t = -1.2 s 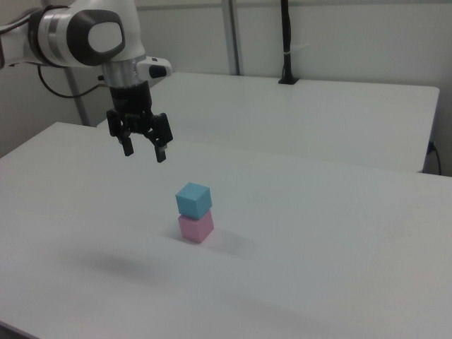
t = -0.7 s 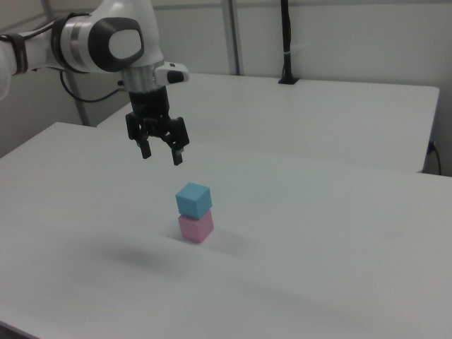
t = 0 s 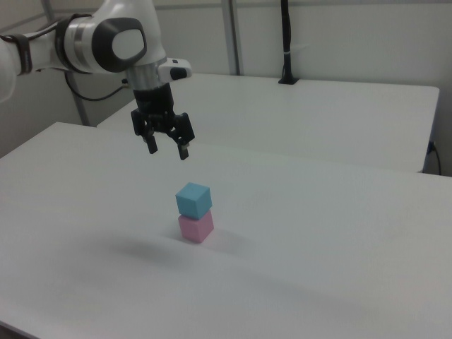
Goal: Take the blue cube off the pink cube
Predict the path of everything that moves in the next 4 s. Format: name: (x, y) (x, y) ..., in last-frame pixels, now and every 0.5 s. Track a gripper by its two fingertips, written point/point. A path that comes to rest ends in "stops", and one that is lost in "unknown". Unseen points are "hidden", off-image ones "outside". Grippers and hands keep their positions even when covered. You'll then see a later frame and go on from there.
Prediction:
blue cube: (194, 201) (194, 201) (194, 201) (209, 214) (228, 230) (246, 247) (256, 267) (266, 286) (273, 299)
gripper: (184, 159)/(156, 153) (202, 179)/(175, 174) (208, 198)/(181, 195) (204, 196)/(186, 194) (222, 194)/(201, 193) (264, 252)/(238, 249) (286, 300)/(260, 297) (297, 300)/(256, 296) (226, 198)/(192, 192)

